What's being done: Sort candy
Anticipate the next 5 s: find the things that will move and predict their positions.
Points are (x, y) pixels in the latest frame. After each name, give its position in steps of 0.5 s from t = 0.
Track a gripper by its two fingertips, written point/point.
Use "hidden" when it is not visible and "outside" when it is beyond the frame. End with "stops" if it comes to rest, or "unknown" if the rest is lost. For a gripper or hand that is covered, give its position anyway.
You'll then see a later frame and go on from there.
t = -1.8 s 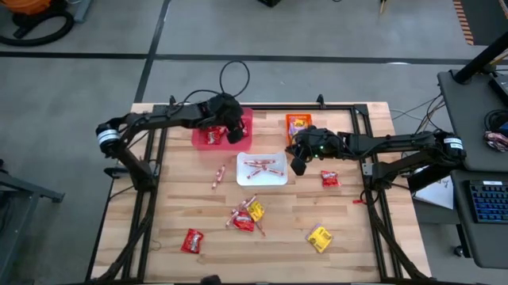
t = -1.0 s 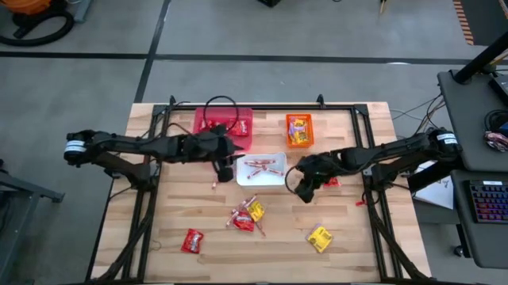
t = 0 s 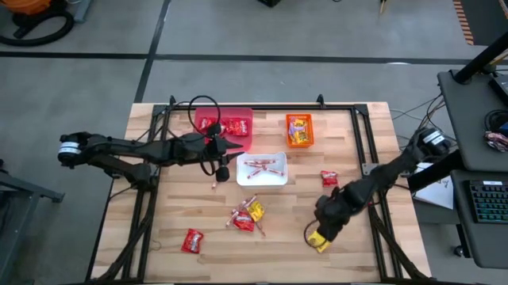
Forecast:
yellow candy packet: (320, 237) (320, 237) hidden (320, 237) (320, 237) (319, 237) (315, 230) (305, 214) (301, 207) stops
robot's right gripper: (334, 230)/(335, 229) (331, 242)/(331, 241) (324, 232)/(325, 230) (321, 234)/(326, 230) (319, 235)/(324, 231) (318, 233)/(323, 229) (320, 226)/(320, 226) (308, 208)/(308, 208) (304, 199)/(304, 198) (305, 202)/(305, 202) (303, 206)/(308, 196)

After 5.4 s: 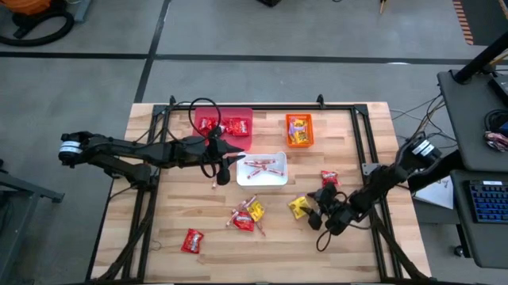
yellow candy packet: (300, 207) (298, 204) (293, 208) (294, 182) (294, 165) hidden hidden hidden (301, 133) stops
robot's right gripper: (301, 208)/(307, 196) (301, 204)/(303, 200) (297, 205)/(297, 205) (292, 196)/(292, 196) (303, 137)/(303, 137) (315, 121)/(315, 121) (314, 122)/(314, 122) (305, 128)/(307, 125) (289, 129)/(293, 123) (316, 126)/(317, 125) (297, 131)/(297, 131)

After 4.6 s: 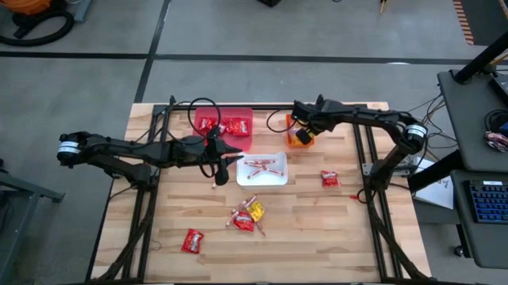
robot's right gripper: (317, 126)/(317, 126) (294, 130)/(294, 130) (304, 122)/(304, 121) (306, 123)/(311, 120) (303, 125)/(309, 121) (297, 122)/(297, 122) (294, 120)/(294, 120) (293, 122)/(294, 121) (292, 119)/(297, 115) (312, 122)/(312, 122) (301, 124)/(301, 124)

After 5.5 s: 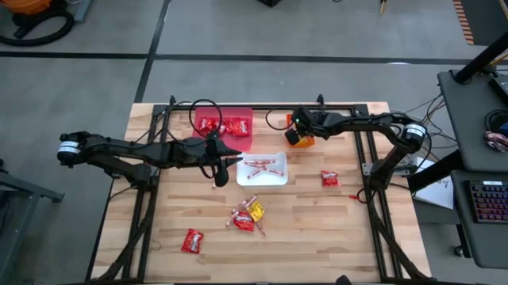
robot's left gripper: (242, 154)/(243, 158) (241, 155)/(242, 159) (228, 164)/(229, 167) (212, 173)/(215, 176) (212, 175)/(216, 180) (212, 178)/(216, 184) (211, 179)/(216, 185) (212, 182)/(213, 184) (226, 175)/(226, 175) (256, 170)/(256, 170) (257, 167)/(257, 169)
robot's right gripper: (300, 126)/(300, 126) (299, 123)/(299, 123) (296, 122)/(296, 122) (290, 135)/(290, 135) (289, 137)/(289, 137) (289, 137)/(289, 137) (289, 137)/(289, 137) (289, 138)/(290, 137) (289, 138)/(289, 138) (289, 141)/(289, 141) (291, 144)/(292, 144)

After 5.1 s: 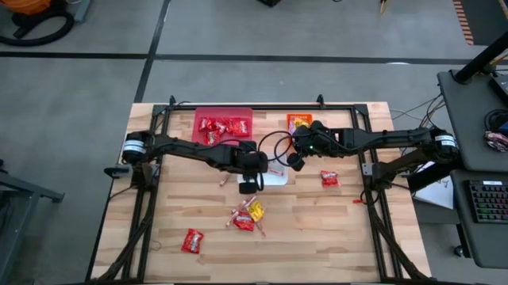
red candy packet: (330, 179) (330, 179) (330, 179) (330, 179) (330, 179) (330, 179) hidden hidden hidden (309, 163) (286, 145)
robot's left gripper: (257, 167)/(257, 169) (253, 162)/(253, 168) (236, 160)/(238, 166) (229, 160)/(230, 166) (229, 160)/(231, 166) (229, 160)/(231, 167) (229, 160)/(231, 167) (229, 160)/(231, 167) (230, 159)/(231, 165) (226, 156)/(228, 162) (219, 160)/(221, 166)
robot's right gripper: (291, 144)/(292, 144) (297, 147)/(297, 147) (297, 158)/(297, 158) (313, 169)/(314, 168) (320, 177)/(328, 171) (327, 178)/(336, 174) (322, 180)/(331, 177) (322, 179)/(327, 177) (323, 177)/(323, 177) (310, 163)/(310, 163) (290, 142)/(290, 142)

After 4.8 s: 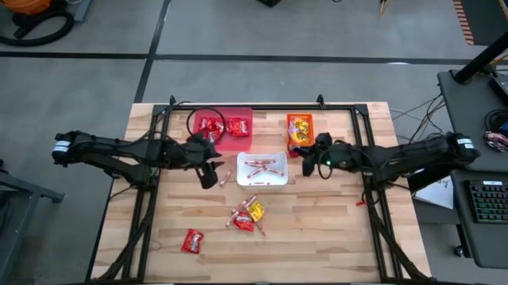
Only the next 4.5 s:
red candy packet: (294, 151) (273, 137) (254, 129) (243, 130) (242, 133) stops
robot's left gripper: (222, 156)/(224, 162) (209, 169)/(212, 175) (204, 181)/(207, 186) (203, 186)/(206, 191) (205, 186)/(208, 191) (212, 182)/(214, 188) (219, 181)/(222, 187) (223, 176)/(225, 181) (224, 179)/(227, 184) (225, 182)/(226, 183)
robot's right gripper: (295, 149)/(296, 149) (277, 134)/(277, 134) (256, 125)/(256, 125) (245, 122)/(245, 122) (239, 126)/(242, 123) (240, 136)/(243, 130) (257, 156)/(259, 149) (261, 161)/(264, 154) stops

